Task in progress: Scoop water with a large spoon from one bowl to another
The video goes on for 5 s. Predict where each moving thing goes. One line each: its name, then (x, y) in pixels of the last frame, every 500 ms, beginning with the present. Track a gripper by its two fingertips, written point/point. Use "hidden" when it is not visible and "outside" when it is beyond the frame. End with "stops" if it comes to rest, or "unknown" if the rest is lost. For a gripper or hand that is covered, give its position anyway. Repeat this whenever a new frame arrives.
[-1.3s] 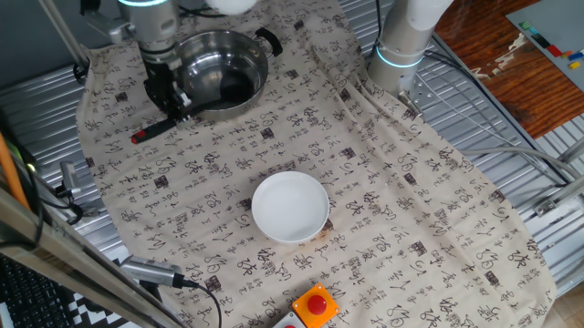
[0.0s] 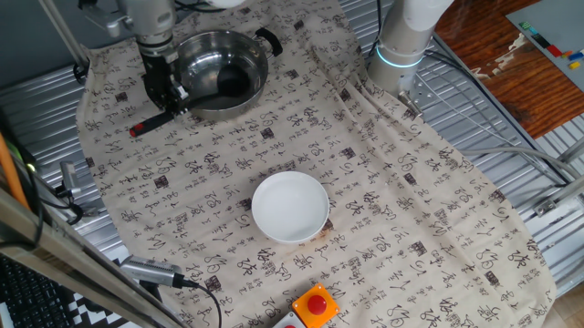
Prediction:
black ladle with red tip: (200, 100) (189, 95) (186, 95) (187, 95) (187, 94) (193, 90) (198, 88) (201, 89) (203, 95) stops
gripper: (178, 120)/(173, 117) (169, 116)/(164, 113) (167, 117)/(161, 114) (170, 116)/(164, 113) (170, 116)/(164, 113) (175, 112)/(169, 109) (183, 111)/(177, 108) (184, 111)/(178, 108) (186, 112)/(175, 107) (185, 108)/(173, 102) (181, 107)/(169, 100)

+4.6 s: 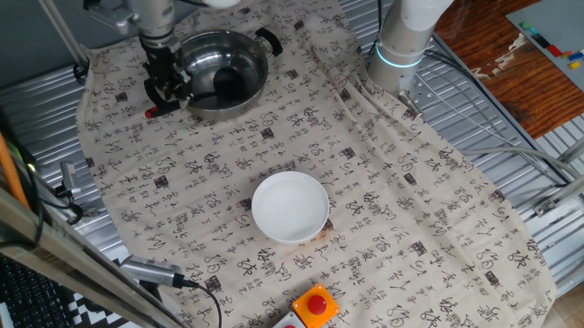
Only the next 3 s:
gripper: (184, 107)/(172, 101) (181, 108)/(169, 101) (181, 129)/(176, 125) (180, 131)/(180, 131) (183, 143)/(183, 143) (177, 152)/(176, 152) (180, 154)/(174, 150)

